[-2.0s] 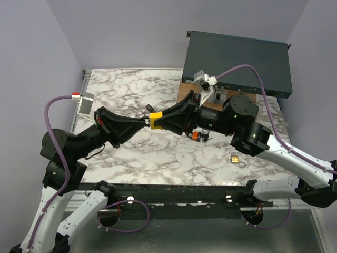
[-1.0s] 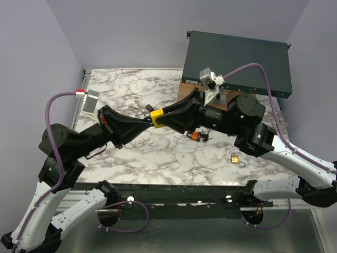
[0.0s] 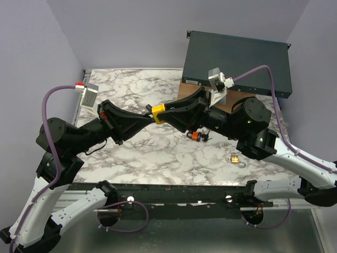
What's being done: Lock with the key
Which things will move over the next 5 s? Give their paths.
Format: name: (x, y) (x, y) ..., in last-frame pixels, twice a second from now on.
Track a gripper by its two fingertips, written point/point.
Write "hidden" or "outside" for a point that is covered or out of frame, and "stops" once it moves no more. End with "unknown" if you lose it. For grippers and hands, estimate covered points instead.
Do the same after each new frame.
yellow padlock: (157, 114) (159, 121) (159, 127) (158, 134) (162, 141) (161, 142) (161, 143) (161, 141) (162, 139) (158, 130) (155, 122)
small silver keys: hidden (172, 119) (172, 129) (171, 137) (174, 144) (174, 145) (172, 148) (173, 146) (174, 146) (174, 145) (175, 141)
robot's left gripper: (155, 119)/(155, 119) (155, 126)/(155, 126) (151, 127)/(151, 127) (150, 134)/(150, 134) (154, 139)/(154, 139) (153, 140)/(153, 140) (151, 136)/(151, 136) (152, 133)/(152, 133) (153, 133)/(153, 133) (144, 120)/(144, 120) (149, 115)/(149, 115)
robot's right gripper: (154, 115)/(156, 110) (148, 137)/(153, 123) (166, 145)/(171, 122) (174, 150)/(175, 131) (173, 152)/(173, 136) (171, 146)/(171, 145) (170, 147)/(170, 147) (172, 148)/(172, 147) (174, 148)/(174, 147) (179, 153)/(179, 153) (168, 139)/(168, 139)

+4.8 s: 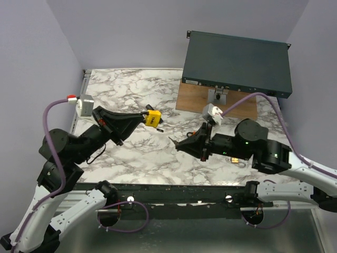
yellow padlock: (152, 119) (162, 129) (170, 139) (172, 140) (169, 140) stops
small silver keys: (174, 142) (178, 140) (181, 138) (182, 140) (179, 142) (177, 143) stops
brass padlock: (236, 160) (236, 160) (236, 160) (236, 160) (236, 160) (236, 160) (236, 160) (236, 160) (236, 160) (224, 160) (207, 156)
robot's left gripper: (144, 114)/(144, 114) (156, 128)/(156, 128) (166, 134)/(166, 134) (168, 134)/(168, 134) (161, 137)/(167, 134) (155, 130)/(167, 126) (151, 128)/(164, 128) (153, 133)/(165, 134) (154, 135)/(165, 136) stops
robot's right gripper: (175, 144)/(175, 144) (182, 135)/(182, 135) (181, 133)/(181, 133) (181, 136)/(181, 136) (178, 138)/(178, 138) (174, 139)/(178, 138) (184, 132)/(199, 134) (223, 139)/(238, 150) (229, 145)/(243, 158) (213, 148)/(227, 159) (195, 145)/(210, 155)

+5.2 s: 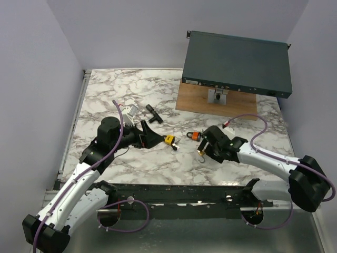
brass padlock: (202, 154) hidden hidden hidden hidden hidden (196, 146) (188, 137) (179, 133) (179, 133) (182, 128)
robot's left gripper: (153, 137)/(164, 138) (153, 137)/(164, 139) (152, 138)/(163, 140) (152, 139)/(163, 140) (152, 139)/(163, 140) (152, 139)/(164, 140) (153, 139)/(164, 140) (160, 125)/(171, 137) (173, 125)/(178, 141) (172, 129)/(177, 143) (171, 120)/(180, 128)
robot's right gripper: (199, 148)/(212, 156) (192, 160)/(198, 162) (179, 151)/(193, 155) (195, 152)/(207, 153) (197, 152)/(208, 152) (199, 152)/(205, 152) (198, 151)/(204, 151) (187, 139)/(192, 138) (179, 136)/(183, 134) (180, 136)/(185, 134) (182, 131)/(187, 129)

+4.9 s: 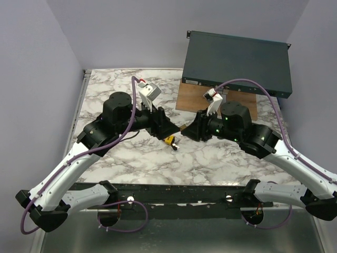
brass padlock: (182, 128) (182, 127) (183, 122) (182, 119) (181, 118) (181, 119) (177, 117) (165, 120) (168, 135) (172, 139) (173, 138)
robot's left gripper: (171, 121)/(180, 129) (169, 117)/(177, 123) (168, 124)/(176, 124) (173, 118)/(177, 114) (176, 116)/(177, 114) (175, 114)/(175, 114) (173, 115)/(173, 115) (156, 117)/(156, 117) (160, 134)/(160, 134) (165, 135)/(165, 135) (167, 132)/(167, 132)
robot's right gripper: (182, 131)/(187, 130) (183, 130)/(187, 128) (183, 125)/(188, 123) (182, 120)/(187, 119) (180, 122)/(185, 120) (180, 122)/(185, 120) (175, 122)/(184, 117) (182, 132)/(189, 113) (172, 144)/(170, 123) (175, 149)/(173, 138) (176, 147)/(174, 140)

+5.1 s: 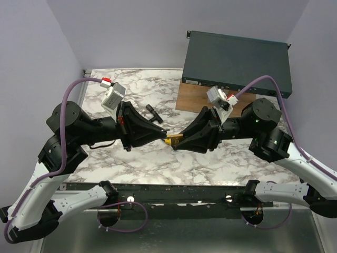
robot's left gripper: (167, 131)/(167, 131) (167, 131)/(167, 131) (166, 126)/(167, 131) (158, 114)/(159, 119) (172, 128)/(172, 129) (169, 121)/(172, 129) (168, 119)/(171, 126) (168, 126)/(169, 130) (155, 134)/(157, 142) (162, 129)/(164, 138) (165, 132)/(165, 138)
robot's right gripper: (175, 146)/(174, 140) (174, 142)/(173, 138) (173, 139)/(173, 138) (171, 140)/(171, 139) (171, 139)/(171, 138) (172, 139)/(172, 137) (173, 139)/(173, 138) (173, 137)/(173, 135) (174, 133)/(174, 132) stops

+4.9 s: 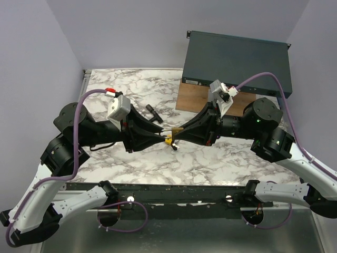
brass padlock: (173, 134) (174, 134) (176, 136) (170, 139) (168, 137) (168, 132) (167, 124) (165, 118) (165, 116) stops
robot's left gripper: (165, 131)/(166, 137) (166, 134)/(167, 137) (168, 137)/(168, 137) (162, 140)/(162, 140) (160, 136)/(160, 136) (161, 133)/(161, 133) (163, 122)/(163, 122) (163, 116)/(163, 116) (163, 115)/(163, 115) (164, 115)/(164, 115) (166, 114)/(166, 114)
robot's right gripper: (174, 133)/(174, 131) (175, 133)/(175, 132) (176, 136)/(176, 134) (170, 140)/(169, 138) (168, 139)/(167, 137) (167, 135)/(167, 133) (166, 125)/(166, 123) (162, 118)/(163, 117) (163, 116)/(164, 115) (163, 114)/(164, 113) (164, 113)/(165, 112)

